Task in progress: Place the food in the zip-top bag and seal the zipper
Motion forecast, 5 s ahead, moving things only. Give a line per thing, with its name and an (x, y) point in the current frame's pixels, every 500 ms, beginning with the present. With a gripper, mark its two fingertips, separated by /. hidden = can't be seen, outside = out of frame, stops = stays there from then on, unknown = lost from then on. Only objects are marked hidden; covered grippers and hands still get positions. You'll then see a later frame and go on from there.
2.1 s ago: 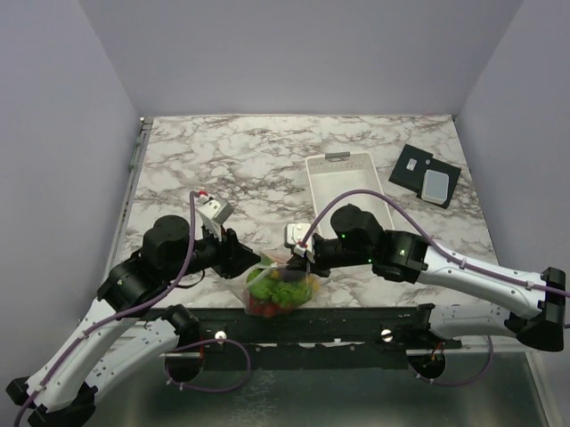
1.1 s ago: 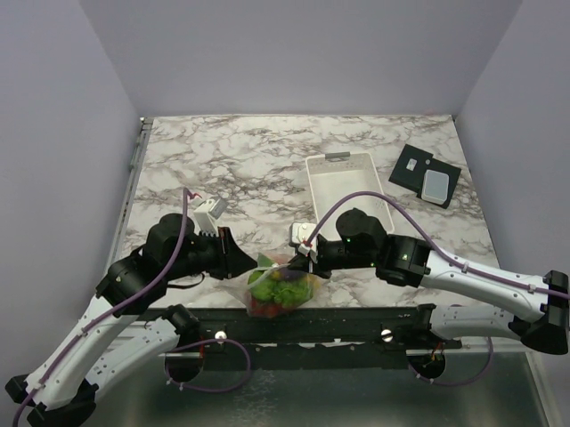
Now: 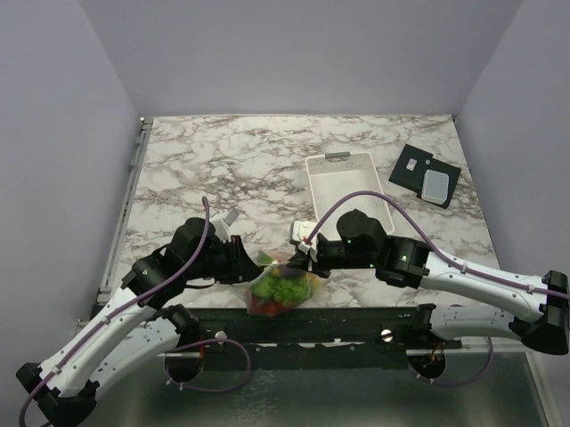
clear zip-top bag of vegetables: (280, 286) (281, 284) (285, 283) (290, 282) (293, 281) (293, 281) (291, 283) (292, 285) (286, 285) (287, 288) (288, 290)
robot's left gripper: (261, 274)/(263, 274) (263, 267)/(268, 267) (271, 267)/(277, 267) (279, 265)/(285, 265) (283, 264)/(289, 265) (274, 264)/(283, 266) (264, 247)/(274, 252) (272, 248)/(279, 257) (278, 248)/(282, 262) (279, 252)/(282, 267) (279, 259)/(281, 269)

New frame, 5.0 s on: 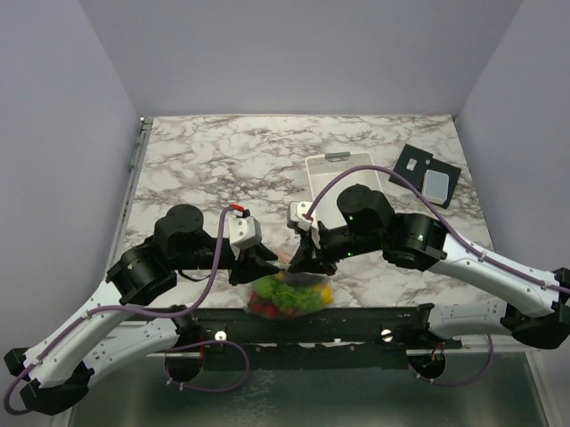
clear zip-top bag of vegetables: (288, 290) (287, 292) (289, 289) (295, 284) (301, 279) (313, 265) (316, 264) (319, 257) (320, 260) (310, 274) (301, 288)
robot's left gripper: (279, 260)/(281, 269) (280, 267)/(280, 267) (279, 264)/(279, 264) (274, 264)/(274, 264) (260, 271)/(260, 271) (257, 271)/(257, 271) (256, 269)/(256, 269) (248, 251)/(256, 271) (256, 239)/(268, 263) (266, 225)/(279, 257) (277, 223)/(288, 256)
robot's right gripper: (288, 269)/(288, 269) (289, 269)/(289, 269) (296, 260)/(296, 260) (302, 255)/(302, 255) (314, 245)/(314, 245) (332, 226)/(332, 226) (336, 225)/(336, 225) (337, 225)/(337, 225) (330, 232)/(330, 232) (315, 248)/(315, 248) (304, 261)/(304, 261)

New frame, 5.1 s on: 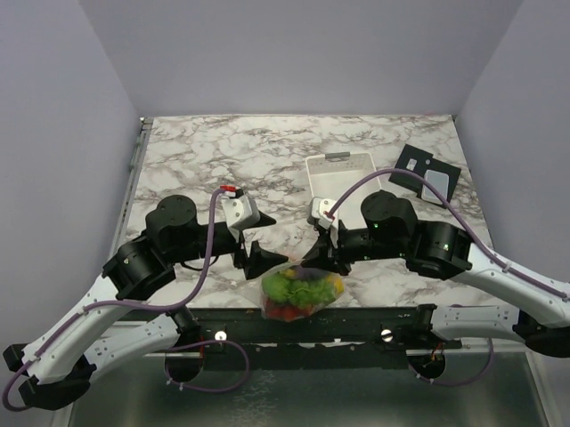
clear zip-top bag of vegetables: (299, 290) (295, 281) (297, 281) (293, 276) (275, 262) (254, 235) (234, 197) (245, 189) (246, 201) stops
robot's left gripper: (278, 223)/(289, 257) (284, 232)/(292, 265) (287, 243)/(291, 260) (290, 249)/(290, 249) (277, 238)/(277, 238) (256, 205)/(256, 205) (239, 187)/(239, 187) (254, 183)/(254, 183) (277, 196)/(280, 199) (289, 203)/(303, 213) (306, 190)/(329, 203)
robot's right gripper: (302, 261)/(302, 261) (297, 249)/(297, 249) (295, 245)/(295, 245) (295, 240)/(295, 240) (305, 229)/(315, 209) (313, 226)/(326, 206) (320, 229)/(333, 210) (335, 231)/(349, 211) (338, 235)/(352, 215) (353, 231)/(372, 210) (373, 222)/(398, 204)

